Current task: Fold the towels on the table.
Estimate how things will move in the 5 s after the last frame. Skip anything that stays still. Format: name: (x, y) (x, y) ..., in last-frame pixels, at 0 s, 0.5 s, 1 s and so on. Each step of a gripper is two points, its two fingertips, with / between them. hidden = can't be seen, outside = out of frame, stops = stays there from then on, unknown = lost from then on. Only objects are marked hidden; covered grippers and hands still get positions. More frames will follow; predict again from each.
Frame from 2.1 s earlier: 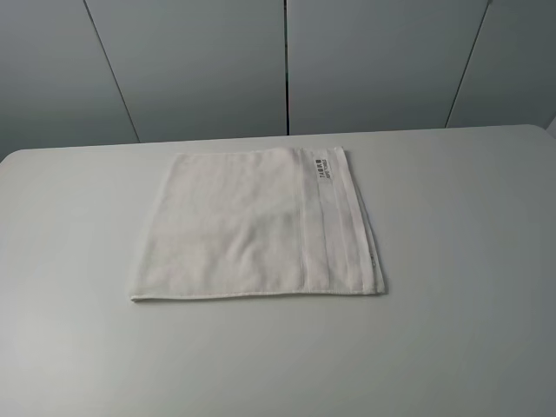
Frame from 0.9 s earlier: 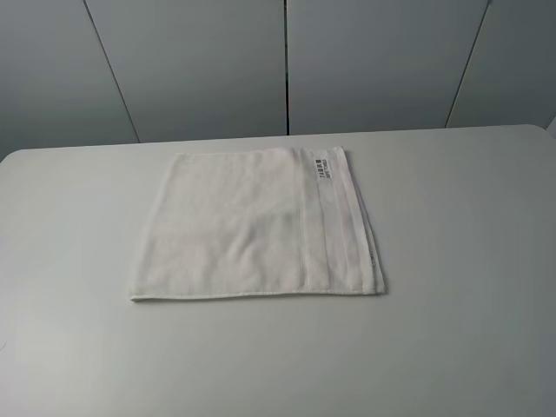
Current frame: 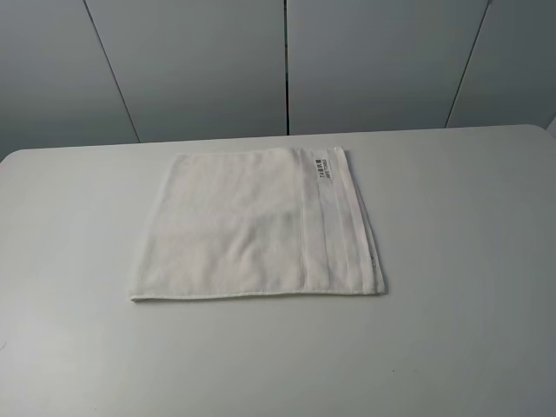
left gripper: outside outside outside outside (111, 256)/(100, 211) (129, 297)/(126, 249) (143, 328)/(145, 277) stops
right gripper: outside outside outside outside (421, 201)/(442, 148) (404, 224)/(418, 166) (391, 248)/(397, 186) (388, 274)/(388, 214) (384, 300)/(379, 241) (382, 322)/(373, 265) (384, 326)/(376, 277)

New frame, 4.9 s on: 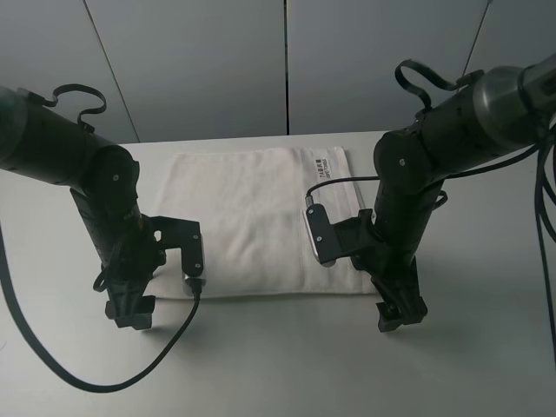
white towel: (258, 226) (258, 226) (259, 227) (259, 228) (259, 227) (259, 228) (257, 235) (257, 248) (260, 242) (267, 239) (271, 235)
left gripper: (144, 328)/(147, 277) (144, 328)/(147, 277) (144, 328)/(147, 277) (145, 327)/(147, 277) (149, 308)/(151, 279) (152, 290)/(153, 283) (149, 306)/(149, 299) (149, 318)/(150, 311) (152, 282)/(152, 274) (141, 250)/(142, 242) (125, 222)/(127, 214)
right gripper: (386, 330)/(377, 275) (373, 306)/(371, 283) (368, 296)/(367, 286) (364, 288)/(363, 280) (360, 288)/(359, 281) (356, 289)/(355, 281) (365, 291)/(364, 283) (374, 304)/(373, 296) (374, 285)/(373, 276) (385, 266)/(384, 258) (388, 237)/(387, 229)

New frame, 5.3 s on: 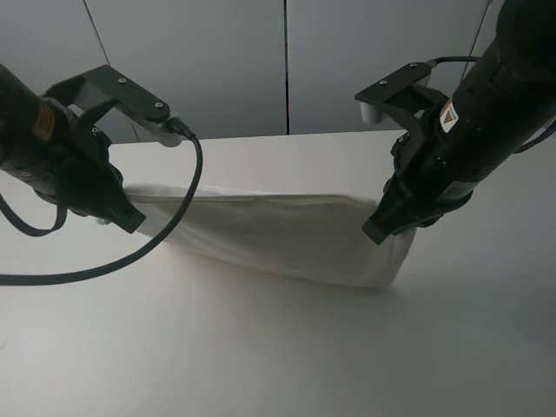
white towel: (274, 233) (273, 229) (268, 233) (264, 236) stops
left gripper: (116, 207)/(119, 199) (138, 205)/(141, 197) (146, 194)/(151, 187) (148, 198)/(161, 178) (144, 206)/(167, 176) (130, 211)/(161, 195) (115, 216)/(155, 214) (110, 218)/(154, 224) (117, 215)/(160, 223) (115, 217)/(158, 225) (114, 219)/(155, 227)
right gripper: (388, 220)/(387, 212) (386, 203)/(385, 195) (375, 209)/(373, 202) (358, 215)/(376, 207) (347, 219)/(387, 211) (357, 220)/(408, 212) (366, 222)/(428, 212) (370, 223)/(437, 213) (367, 223)/(433, 214) (356, 232)/(420, 224) (346, 240)/(407, 234)

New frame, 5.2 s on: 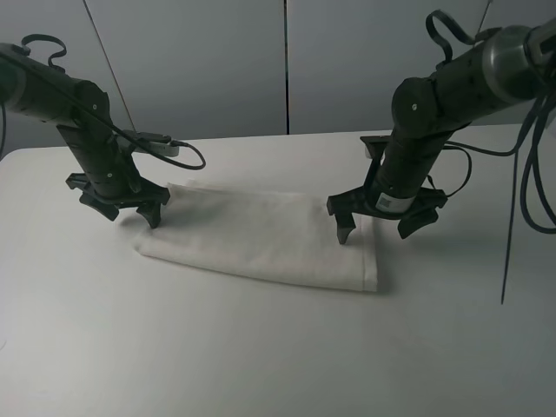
white towel: (261, 237) (261, 237) (261, 237) (261, 237) (259, 237) (257, 232) (239, 228) (224, 224) (219, 224) (216, 225) (215, 225)
left gripper: (113, 220)/(155, 228) (115, 219)/(155, 226) (116, 217)/(156, 225) (116, 217)/(156, 225) (116, 217)/(156, 225) (116, 218)/(157, 225) (118, 220)/(159, 226) (121, 222)/(161, 227) (126, 224)/(164, 229) (131, 227)/(168, 231) (140, 221)/(176, 224)
right gripper: (341, 243)/(402, 238) (336, 247)/(396, 242) (330, 250)/(389, 246) (332, 249)/(375, 248) (334, 250)/(355, 245) (331, 232)/(351, 225) (291, 205)/(311, 199) (245, 186)/(264, 181) (211, 184)/(230, 182) (193, 184)/(211, 184) (191, 187)/(209, 187)

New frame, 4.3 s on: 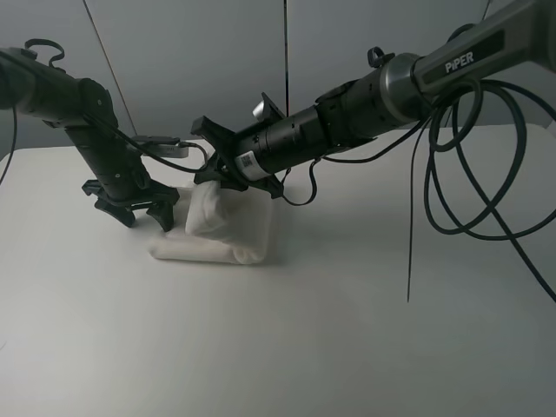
left gripper: (130, 227)/(168, 231) (134, 225)/(171, 229) (146, 211)/(182, 213) (134, 186)/(173, 190) (123, 164)/(162, 170) (111, 142)/(152, 149) (76, 115)/(122, 124) (36, 91)/(89, 102) outside outside outside
right gripper: (196, 182)/(215, 182) (190, 186)/(208, 186) (193, 189)/(211, 189) (191, 188)/(211, 189) (175, 183)/(209, 190) (160, 178)/(206, 191) (172, 148)/(224, 150) (219, 122)/(274, 105) (351, 166)/(411, 146) (457, 202)/(521, 178) outside

